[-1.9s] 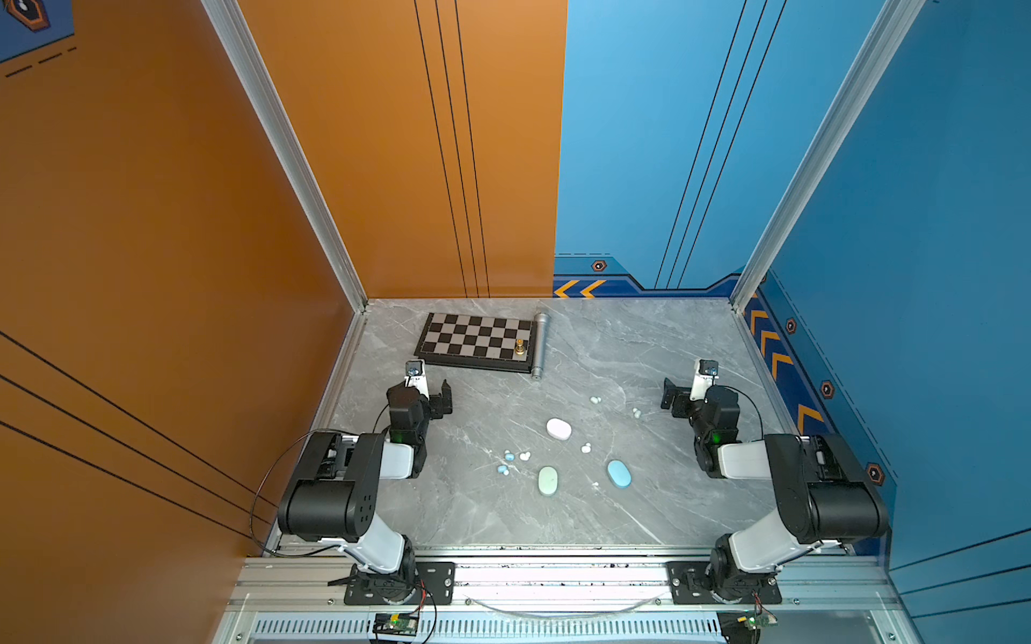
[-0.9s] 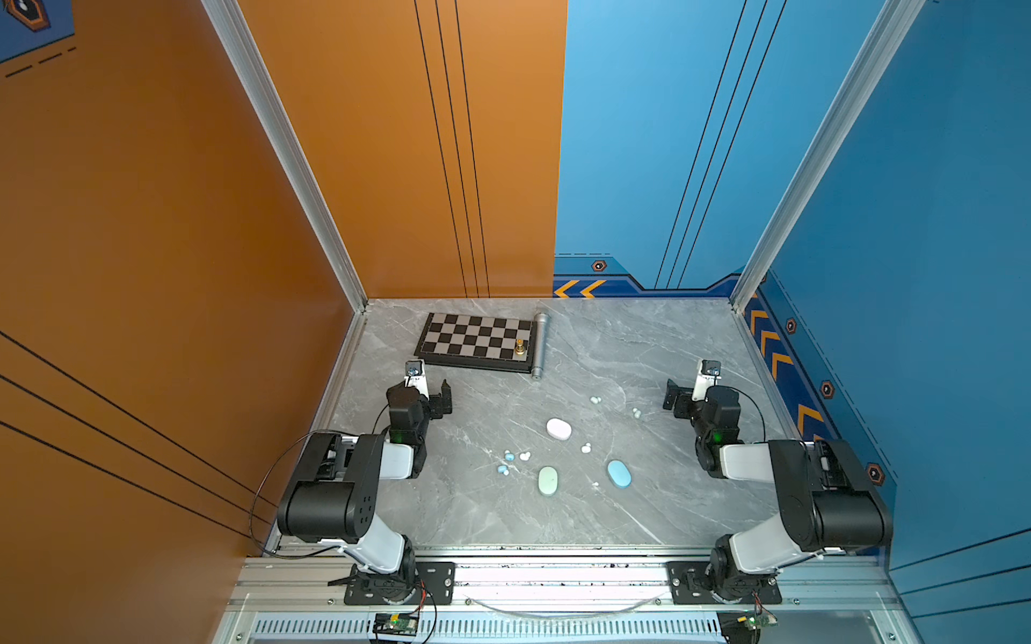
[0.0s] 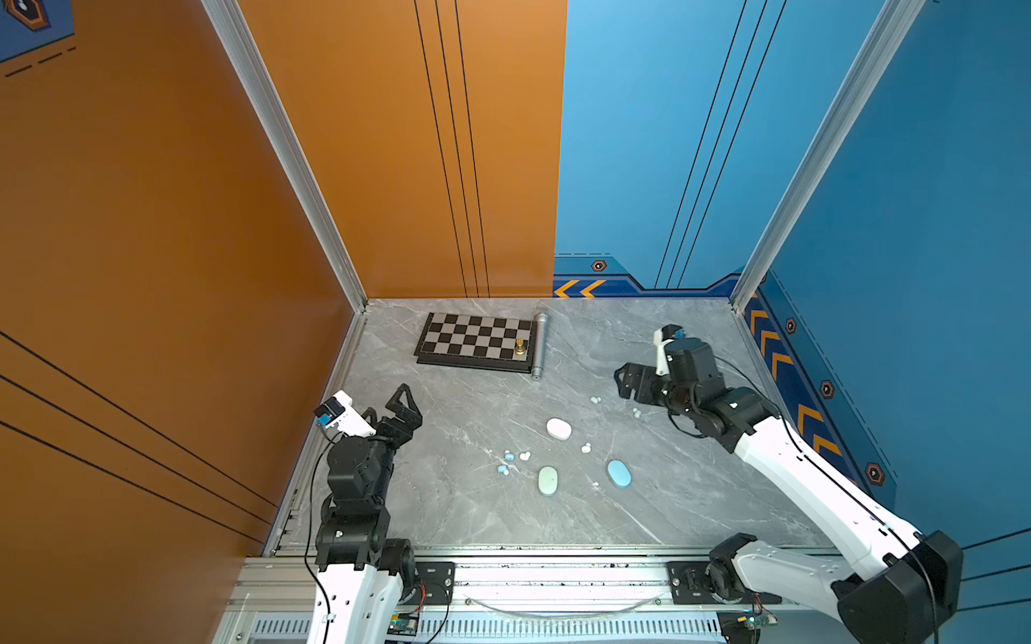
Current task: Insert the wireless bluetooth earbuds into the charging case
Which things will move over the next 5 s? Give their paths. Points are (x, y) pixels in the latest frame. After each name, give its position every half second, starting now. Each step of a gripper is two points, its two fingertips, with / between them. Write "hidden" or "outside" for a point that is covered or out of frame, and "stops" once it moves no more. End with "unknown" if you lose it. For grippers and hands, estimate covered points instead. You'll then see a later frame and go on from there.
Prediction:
mint green charging case: (548, 480) hidden (548, 480) hidden hidden (559, 469) (559, 469) (558, 469) (557, 468) (569, 449) (587, 438)
robot's left gripper: (375, 409)/(407, 387) (436, 392)/(472, 389) (447, 391)/(486, 397) (441, 385)/(481, 393) (451, 390)/(491, 401) (465, 401)/(501, 427) (476, 409)/(507, 444) (485, 413)/(513, 448) (485, 413)/(513, 448) (507, 418)/(527, 455) (571, 433)/(577, 466)
robot's right gripper: (616, 375)/(654, 381) (547, 485)/(576, 454) (528, 488)/(555, 456) (548, 485)/(572, 458) (573, 472)/(595, 456) (570, 482)/(578, 460) (568, 479)/(570, 455) (563, 480)/(564, 457) (561, 479)/(561, 463) (567, 449)/(568, 432) (594, 451)/(592, 433)

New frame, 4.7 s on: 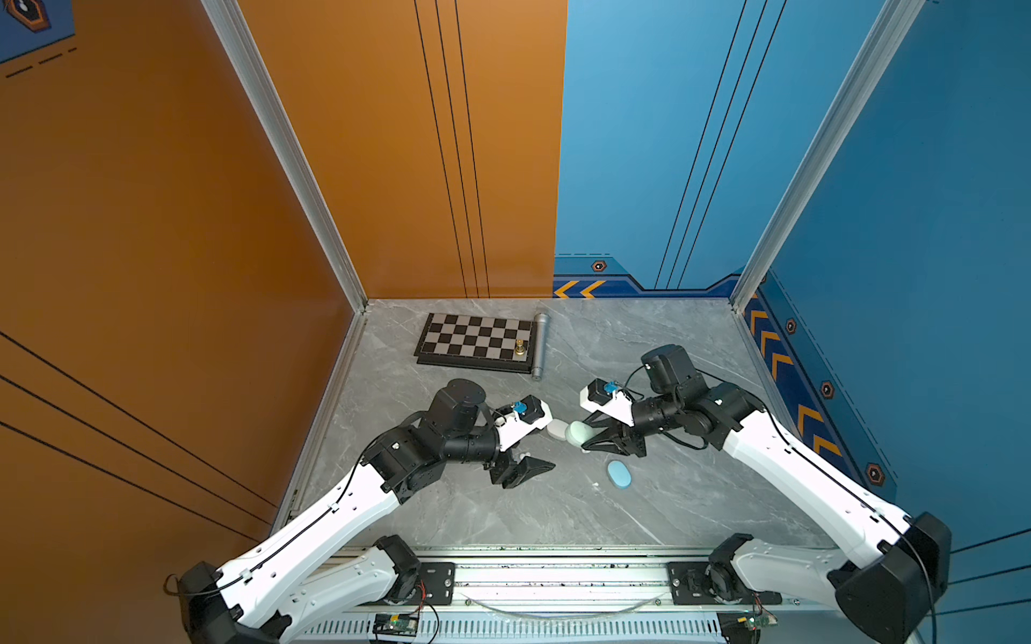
mint green charging case: (583, 433) (590, 443) (591, 443) (593, 441) (593, 437) (593, 432) (596, 427) (597, 424) (599, 420) stops
robot's left gripper: (542, 431)/(553, 466) (582, 432)/(586, 462) (587, 436)/(590, 456) (589, 436)/(591, 456) (589, 432)/(592, 451) (588, 427)/(592, 446) (587, 426)/(591, 444) (589, 421)/(594, 439) (589, 419)/(594, 437) (582, 409)/(593, 438) (574, 375)/(586, 409)
robot's right gripper: (584, 445)/(583, 427) (595, 455)/(592, 437) (597, 456)/(594, 438) (598, 455)/(595, 437) (600, 450)/(598, 427) (601, 439)/(602, 415) (606, 414)/(613, 390) (607, 417)/(612, 400) (609, 415)/(610, 412) (615, 407)/(616, 404) (610, 406)/(611, 403)

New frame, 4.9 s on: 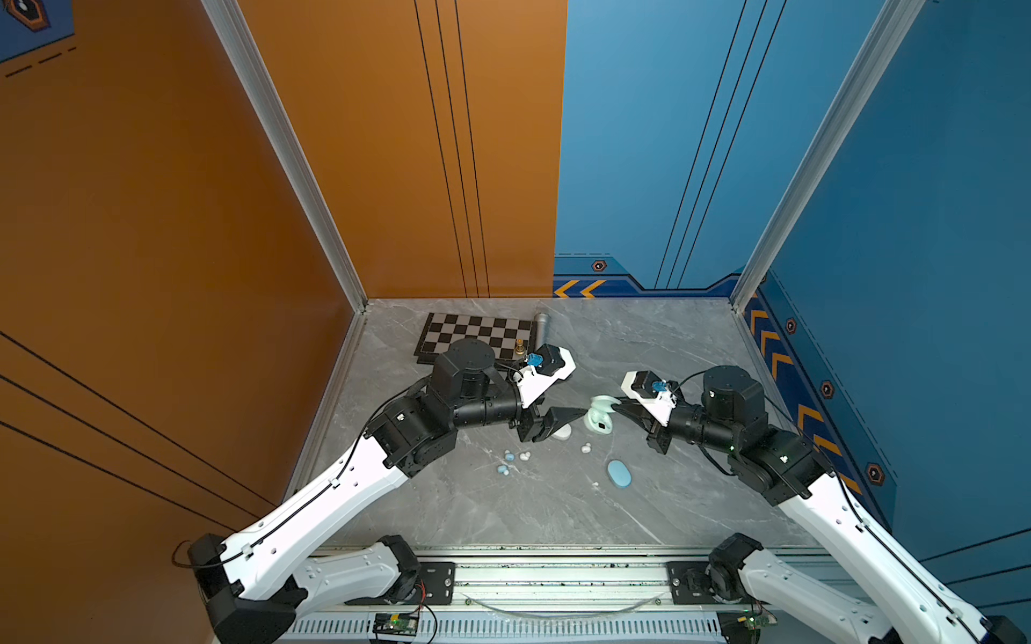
mint green charging case: (601, 414) (594, 419) (594, 419) (577, 404) (560, 400) (551, 414) (551, 412) (552, 408) (553, 405) stops
robot's left gripper: (571, 379)/(585, 412) (586, 391)/(595, 418) (592, 403)/(594, 408) (585, 394)/(587, 398) (543, 383)/(545, 386) (541, 402)/(543, 404) (540, 398)/(542, 400) (541, 398)/(544, 399) (542, 394)/(544, 395) stops
robot's right gripper: (613, 405)/(614, 402) (606, 406)/(607, 404) (605, 407)/(606, 404) (610, 411)/(619, 392) (630, 361)/(648, 354) (592, 395)/(609, 386) (587, 399)/(598, 390) stops

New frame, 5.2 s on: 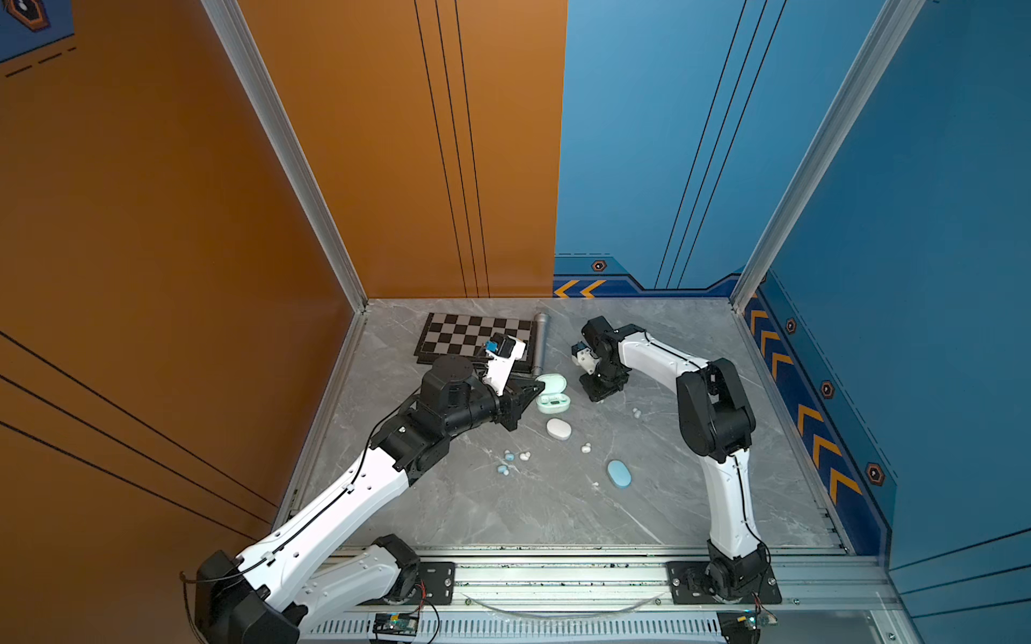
mint green charging case: (553, 393) (561, 383) (571, 381) (582, 381) (593, 380) (594, 379) (597, 375) stops
mint green earbud: hidden (617, 372) (611, 375) (603, 379) stops
robot's left gripper: (541, 383)/(543, 385) (549, 374)/(551, 375) (565, 368)/(567, 370) (579, 368)/(581, 371) (585, 367)/(588, 370) (586, 367)/(588, 370) (589, 365)/(591, 368) (586, 358)/(588, 361) (589, 355)/(592, 359) (590, 356)/(593, 359) (581, 353)/(584, 356)
robot's right gripper: (593, 398)/(597, 396) (611, 369)/(615, 370) (613, 367)/(616, 368) (595, 379)/(598, 379) (596, 378)/(598, 378) (595, 377)/(603, 377) (609, 360)/(619, 359) (622, 350)/(635, 349) (610, 365)/(624, 364) (607, 362)/(621, 362) (639, 349)/(654, 354)

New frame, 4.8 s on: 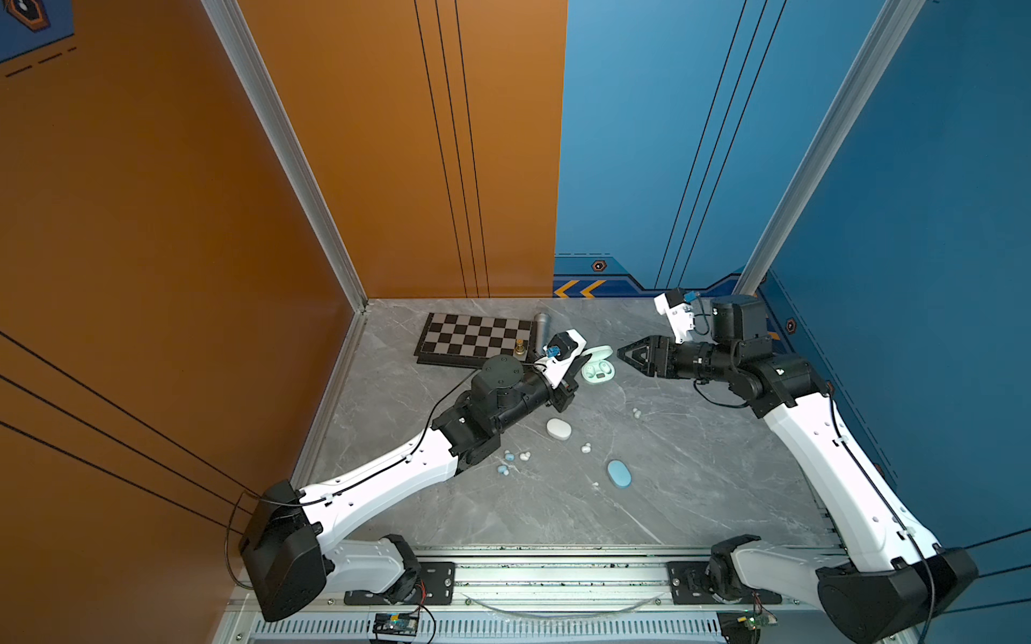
mint green charging case: (598, 365) (585, 377) (573, 388) (568, 390) (566, 388) stops
mint green earbud: (604, 372) (591, 383) (581, 393) (576, 396) (574, 395) stops
robot's left gripper: (587, 352)/(590, 355) (573, 364)/(576, 367) (561, 379)/(564, 382) (557, 379)/(560, 381) (554, 378)/(557, 380) (549, 375)/(552, 377) stops
robot's right gripper: (619, 353)/(633, 354) (644, 371)/(661, 378) (636, 406)/(656, 408) (625, 412)/(645, 416) (609, 416)/(627, 420) (609, 400)/(624, 401) (614, 398)/(629, 393) (614, 408)/(629, 402) (616, 411)/(627, 406) stops

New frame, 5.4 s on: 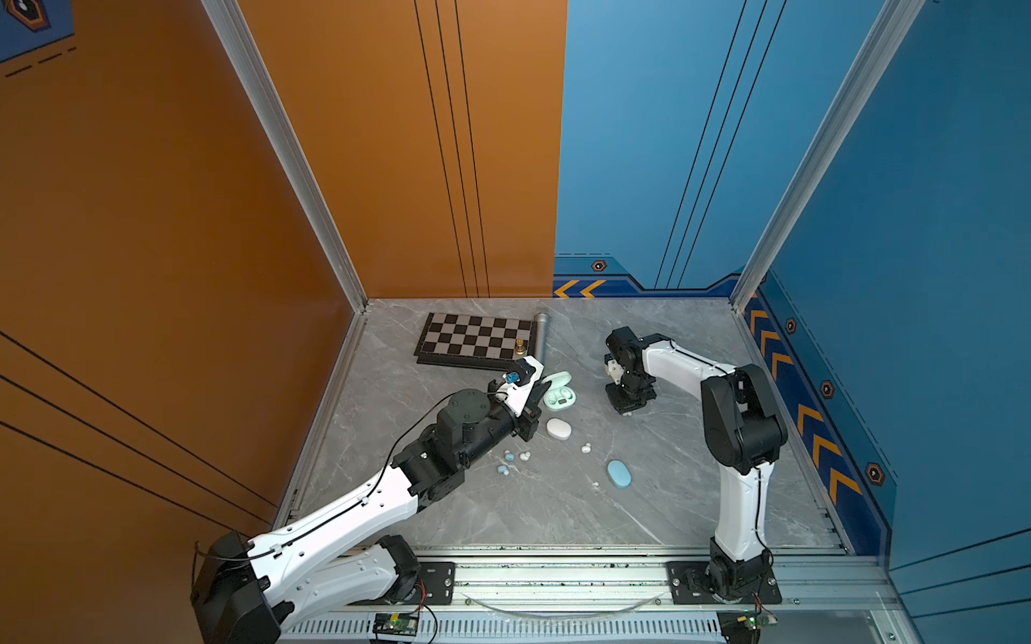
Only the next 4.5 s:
mint green charging case: (559, 391) (566, 388) (579, 375) (587, 365) stops
mint green earbud: (565, 396) (573, 393) (587, 380) (594, 370) hidden hidden hidden hidden hidden hidden
mint green earbud: hidden hidden (615, 391) (604, 384) (587, 371) hidden hidden hidden hidden hidden
robot's left gripper: (546, 380)/(549, 383) (552, 377)/(555, 380) (568, 362)/(571, 365) (575, 353)/(578, 355) stops
robot's right gripper: (621, 411)/(626, 410) (614, 394)/(619, 393) (615, 384)/(619, 384) (599, 375)/(602, 376) (583, 362)/(586, 363) (579, 363)/(583, 365) stops

